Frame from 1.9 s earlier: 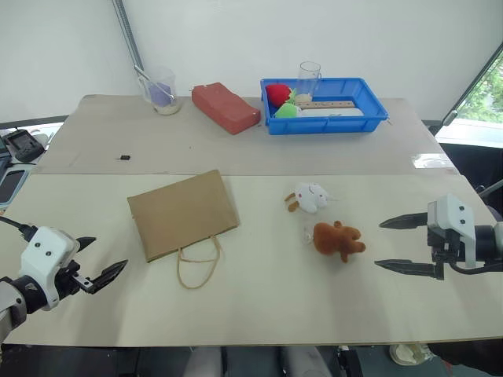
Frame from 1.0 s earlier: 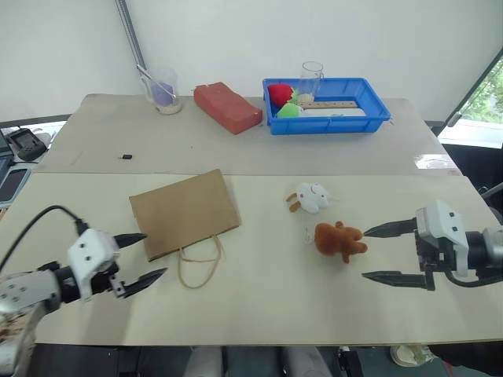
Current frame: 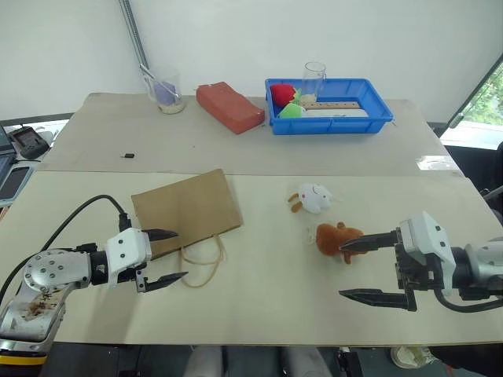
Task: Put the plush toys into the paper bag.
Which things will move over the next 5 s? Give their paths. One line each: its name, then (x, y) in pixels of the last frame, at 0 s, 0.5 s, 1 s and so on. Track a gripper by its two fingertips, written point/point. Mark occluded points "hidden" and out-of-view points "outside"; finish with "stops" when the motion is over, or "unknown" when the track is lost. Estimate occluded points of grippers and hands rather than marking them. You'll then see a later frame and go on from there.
brown paper bag: (187, 214) (190, 213) (193, 212) (195, 210) (194, 207) (191, 205) (186, 204) (185, 201) (186, 201) (186, 197) (189, 202)
white plush toy: (312, 198) (313, 198) (313, 198) (311, 197) (309, 195) (306, 195) (304, 195) (303, 195) (300, 194) stops
brown plush toy: (340, 240) (341, 241) (341, 241) (340, 240) (337, 238) (334, 237) (332, 237) (332, 236) (329, 236) stops
left gripper: (178, 234)/(189, 272) (198, 240)/(203, 256) (214, 229)/(216, 231) (218, 213)/(220, 214) (215, 200)/(216, 202) (205, 185)/(207, 187) (194, 166)/(196, 168) (195, 143)/(196, 145) (203, 153)/(204, 156) (195, 139)/(196, 142) (202, 171)/(204, 173)
right gripper: (339, 248)/(339, 292) (331, 244)/(329, 288) (305, 246)/(301, 278) (245, 239)/(243, 246) (221, 226)/(219, 228) (215, 221)/(213, 224) (213, 220)/(211, 223) stops

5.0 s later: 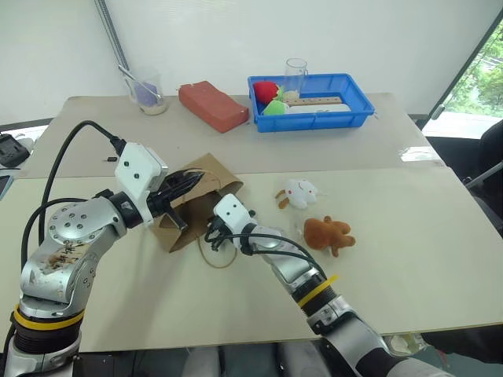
brown paper bag: (189, 202) (189, 200) (189, 198) (190, 197) (194, 197) (199, 199) (203, 199) (200, 191) (202, 191) (206, 193) (209, 195)
white plush toy: (299, 194) (299, 194) (299, 194) (299, 194) (299, 194) (302, 194) (303, 195) (303, 195) (307, 195) stops
left gripper: (202, 171)/(204, 173) (200, 173)/(201, 175) (201, 170)/(203, 172) (205, 168)/(207, 170) (216, 170)/(219, 172) (221, 174)/(223, 176) (222, 169)/(223, 171) (217, 121)/(219, 124) (219, 137)/(220, 139) (226, 161)/(227, 163) (231, 170)/(233, 172)
right gripper: (211, 218)/(208, 220) (212, 210)/(210, 214) (212, 209)/(209, 212) (208, 207)/(206, 210) (195, 208)/(193, 211) (201, 214)/(198, 218) (203, 218)/(200, 221) (206, 218)/(204, 221) (216, 207)/(205, 221) (246, 200)/(229, 225) (297, 196)/(279, 217)

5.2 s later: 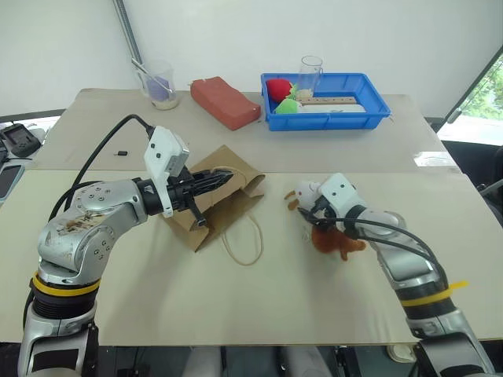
brown paper bag: (210, 196) (210, 196) (211, 196) (215, 197) (217, 199) (221, 203) (221, 200) (220, 201) (219, 202) (212, 208) (196, 222)
white plush toy: (309, 196) (307, 194) (264, 209) (230, 207) hidden (233, 218) (232, 216) (231, 217) (229, 218) (228, 218) hidden
brown plush toy: (336, 239) (337, 241) (339, 241) hidden (340, 240) (340, 239) (328, 234) (301, 226) (274, 217) (249, 212) (230, 219)
left gripper: (232, 173)/(233, 174) (230, 172)/(232, 174) (231, 169)/(233, 170) (241, 170)/(243, 172) (243, 171)/(245, 173) (243, 175)/(245, 177) (246, 179)/(247, 180) (247, 180)/(248, 181) (248, 181)/(249, 183) (251, 182)/(252, 184) (255, 181)/(257, 183)
right gripper: (316, 194)/(297, 208) (310, 193)/(302, 199) (277, 206)/(270, 214) (236, 202)/(231, 211) (229, 201)/(220, 213) (273, 207)/(258, 232) (306, 214)/(295, 237) (289, 211)/(279, 230) (272, 209)/(263, 223) (251, 208)/(245, 218) (232, 212)/(227, 220)

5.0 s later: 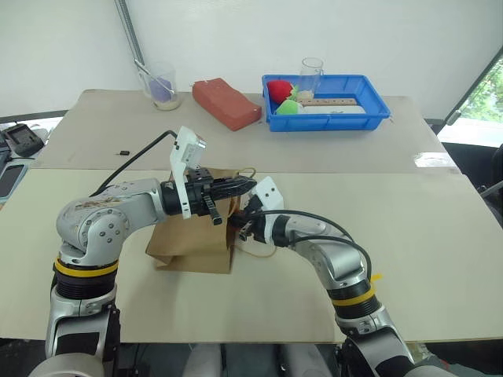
brown paper bag: (196, 222) (200, 221) (201, 221) (205, 217) (212, 200) stops
brown plush toy: (230, 219) (236, 225) (241, 233) (242, 235) (234, 228) (227, 221) (227, 219) (228, 217) stops
left gripper: (255, 181)/(257, 183) (260, 177)/(261, 179) (263, 170)/(265, 173) (269, 168)/(270, 170) (267, 183)/(269, 185) (262, 187)/(263, 189) (256, 183)/(258, 186) (251, 180)/(253, 182) (248, 178)/(249, 179) (248, 178)/(249, 180) (242, 171)/(244, 173)
right gripper: (232, 212)/(227, 220) (236, 220)/(231, 228) (239, 229)/(234, 236) (239, 232)/(234, 239) (229, 225)/(224, 231) (221, 214)/(217, 220) (232, 211)/(222, 220) (247, 207)/(229, 221) (261, 209)/(237, 226) (270, 231)/(249, 249) (259, 236)/(254, 240)

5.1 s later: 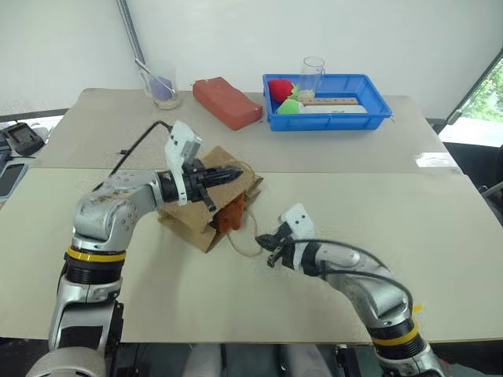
brown paper bag: (209, 199) (221, 188) (239, 178) (256, 169) (257, 170) (258, 171) (259, 172) (261, 172) (262, 172) (270, 175) (294, 194)
brown plush toy: (229, 213) (240, 194) (251, 177) (263, 159) (263, 161) (263, 161) (264, 162) (266, 163) (267, 163) hidden hidden
left gripper: (241, 170)/(243, 172) (237, 138)/(239, 140) (238, 119)/(239, 120) (238, 99)/(240, 101) (223, 105)/(236, 116) (211, 128)/(234, 146) (217, 165)/(242, 181) (219, 167)/(245, 182) (229, 169)/(250, 182) (244, 174)/(248, 176) (259, 186)/(261, 189)
right gripper: (256, 236)/(255, 239) (274, 194)/(273, 196) (291, 160)/(290, 162) (308, 126)/(307, 128) (334, 127)/(317, 137) (341, 145)/(319, 167) (313, 177)/(300, 211) (309, 180)/(297, 215) (308, 183)/(295, 219) (327, 188)/(311, 225) (365, 217)/(348, 257)

